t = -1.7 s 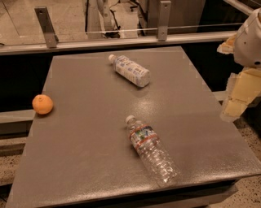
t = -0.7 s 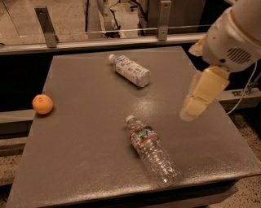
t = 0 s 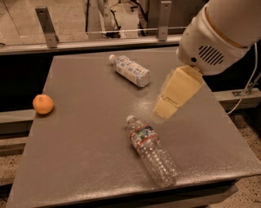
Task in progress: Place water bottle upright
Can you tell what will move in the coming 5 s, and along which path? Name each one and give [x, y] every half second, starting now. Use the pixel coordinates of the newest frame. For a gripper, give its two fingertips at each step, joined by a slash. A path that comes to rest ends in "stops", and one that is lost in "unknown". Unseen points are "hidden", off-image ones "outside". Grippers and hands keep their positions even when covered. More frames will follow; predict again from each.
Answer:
clear water bottle with red-edged label: [152, 152] [152, 152] [152, 152] [152, 152] [152, 152] [152, 152] [150, 142] [149, 124] [149, 101] [146, 94] [143, 87]
robot gripper with yellow fingers: [157, 121]/[178, 53] [139, 132]/[164, 68] [122, 144]/[151, 83] [112, 158]/[155, 111] [114, 160]/[161, 122] [122, 156]/[157, 129] [125, 140]/[150, 120] [125, 118]/[147, 101] [128, 90]/[144, 76] [127, 83]/[141, 70] [125, 76]/[138, 63]

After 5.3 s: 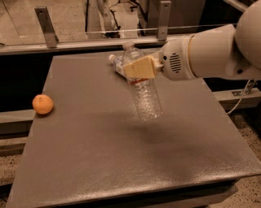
clear water bottle with red-edged label: [141, 83] [149, 80] [159, 80] [166, 80] [176, 77] [182, 73] [179, 70] [174, 72] [169, 75] [165, 78] [162, 81]
robot gripper with yellow fingers: [124, 72]/[137, 59] [138, 69]/[149, 60] [151, 70]/[161, 61] [161, 72]/[170, 62] [172, 70]/[181, 59] [179, 67]/[187, 56] [175, 66]/[184, 53] [169, 69]/[178, 55] [164, 72]/[172, 57] [160, 75]/[168, 59] [157, 79]/[164, 62]

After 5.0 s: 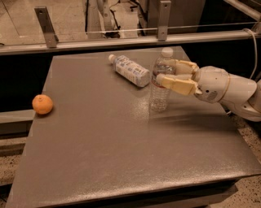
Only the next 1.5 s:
robot gripper with yellow fingers: [157, 79]/[164, 62] [169, 89]/[178, 64] [181, 99]/[191, 65] [188, 106]/[200, 66]

